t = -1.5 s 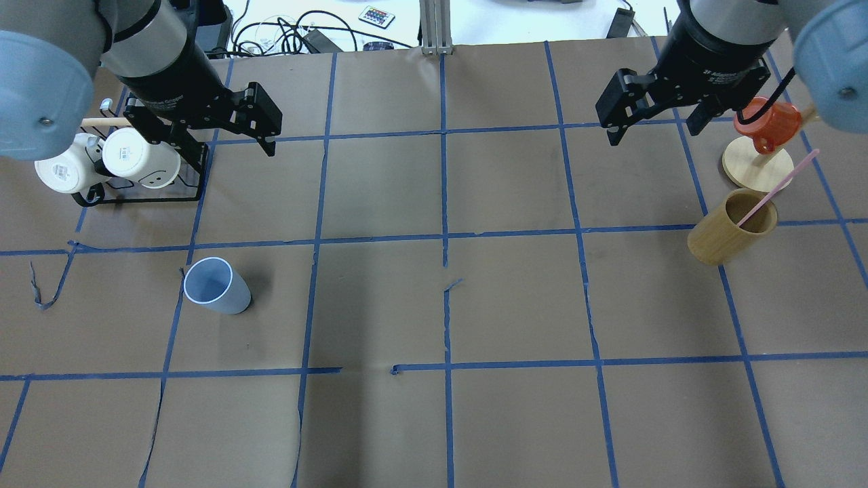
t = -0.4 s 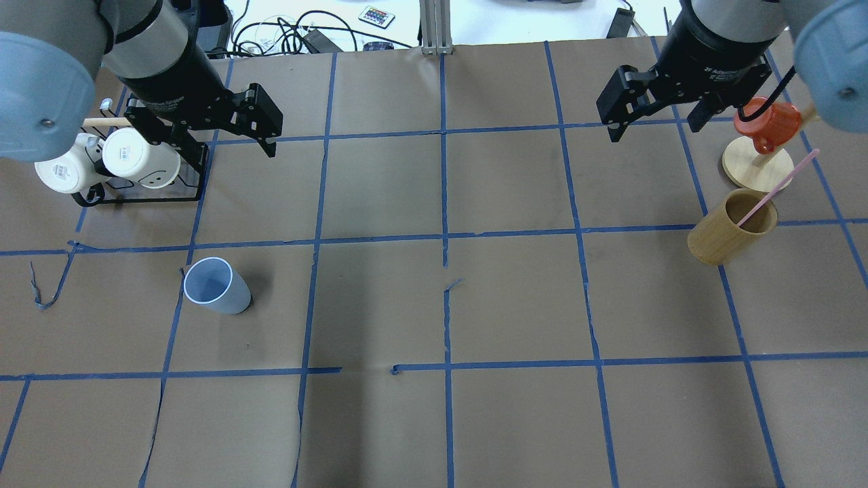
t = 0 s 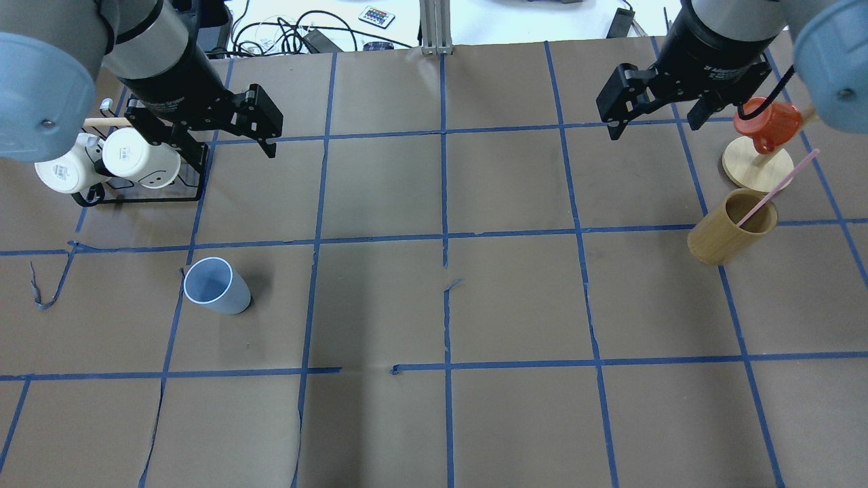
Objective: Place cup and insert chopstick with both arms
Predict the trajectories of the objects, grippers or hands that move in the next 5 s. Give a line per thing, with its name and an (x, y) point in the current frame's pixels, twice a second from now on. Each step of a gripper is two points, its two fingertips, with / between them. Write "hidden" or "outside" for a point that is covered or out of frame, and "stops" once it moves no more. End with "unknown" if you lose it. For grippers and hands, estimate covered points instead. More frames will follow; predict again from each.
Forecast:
light blue cup: (217, 286) (217, 286) (217, 286) (217, 286) (217, 286) (217, 286) (217, 286) (217, 286) (223, 285) (241, 270) (295, 253)
robot's left gripper: (202, 157)/(269, 151) (197, 158)/(263, 153) (198, 157)/(264, 152) (187, 173)/(252, 170) (148, 227)/(207, 223) (145, 266)/(200, 260) (153, 278)/(205, 271) (171, 286)/(219, 279) (195, 289)/(218, 286) (218, 276)/(221, 275) (288, 253)/(291, 252)
robot's right gripper: (614, 131)/(687, 123) (615, 127)/(688, 120) (614, 126)/(687, 118) (614, 126)/(687, 118) (614, 125)/(688, 117) (614, 125)/(688, 117) (615, 121)/(688, 112) (620, 119)/(693, 110) (618, 118)/(691, 111) (647, 111)/(721, 108) (735, 129)/(811, 138)

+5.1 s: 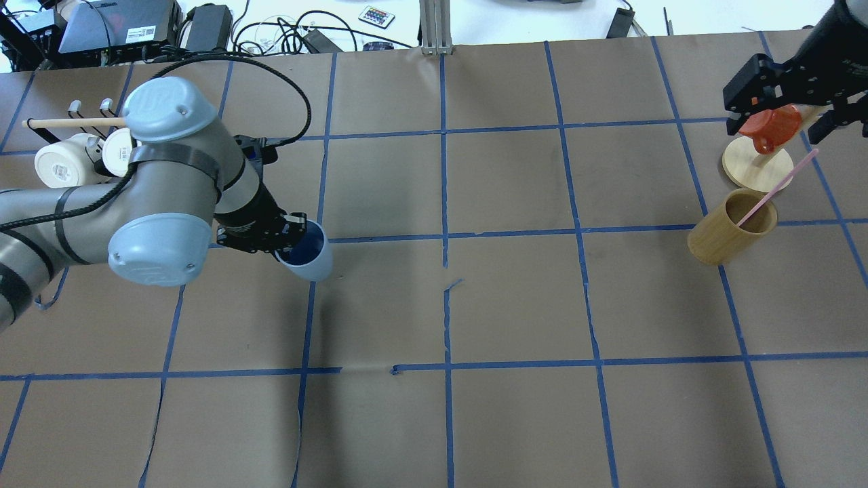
light blue cup: (304, 251) (367, 225) (429, 199) (445, 201) stops
pink chopstick: (766, 199) (766, 199) (766, 199) (766, 199) (765, 200) (763, 200) (761, 201) (773, 199) (759, 193) stops
bamboo holder cup: (731, 228) (731, 228) (731, 228) (731, 228) (731, 228) (731, 228) (731, 228) (764, 236) (752, 235) (745, 235) (739, 243)
robot's left gripper: (302, 251)/(305, 250) (367, 227)/(370, 226) (407, 205)/(410, 204) (422, 207)/(424, 206) (421, 213)/(424, 212) (420, 214)/(424, 213) (388, 175)/(427, 162) (288, 120)/(346, 115) (191, 126)/(257, 126) (189, 145)/(256, 143) (186, 146)/(253, 143)
robot's right gripper: (742, 129)/(818, 139) (754, 136)/(824, 150) (773, 169)/(838, 184) (776, 161)/(834, 174) (780, 153)/(823, 163) (783, 153)/(817, 161) (793, 156)/(806, 159) (799, 151)/(805, 152) (788, 140)/(794, 142) stops

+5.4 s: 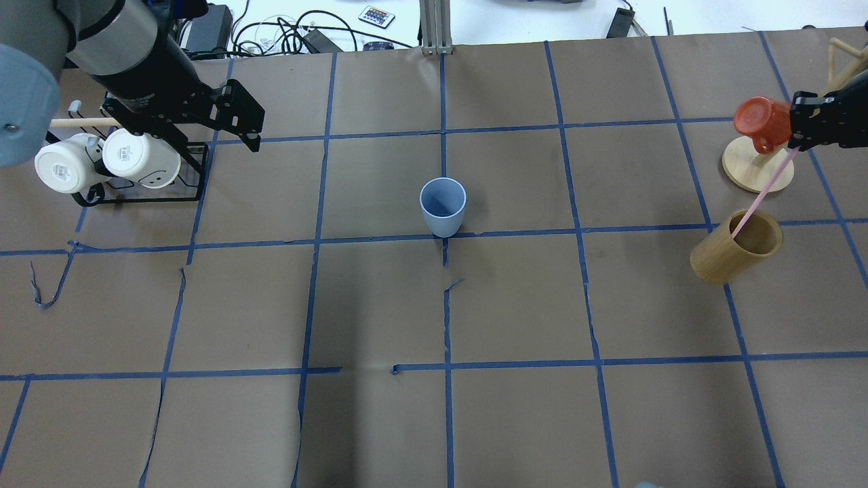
pink chopstick: (759, 199) (809, 185) (801, 147) (694, 98) (577, 81) (522, 98) (466, 115) (446, 137) (449, 162) stops
bamboo holder cup: (735, 247) (720, 256) stops
robot's right gripper: (798, 143)/(804, 145) (848, 117)/(856, 119) (863, 59)/outside (733, 16)/(741, 18) (578, 13)/(585, 14) (474, 54)/(481, 55) (454, 73)/(460, 75) (460, 91)/(466, 92) (455, 91)/(469, 95) (456, 51)/(511, 61) (577, 44)/(653, 47)

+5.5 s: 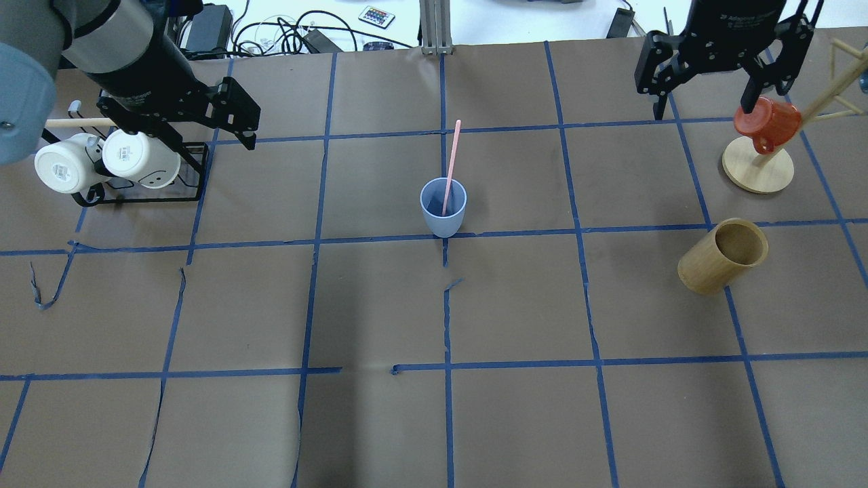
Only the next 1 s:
robot's right gripper: (659, 116)/(741, 111) (622, 140)/(693, 137) (627, 156)/(701, 155)

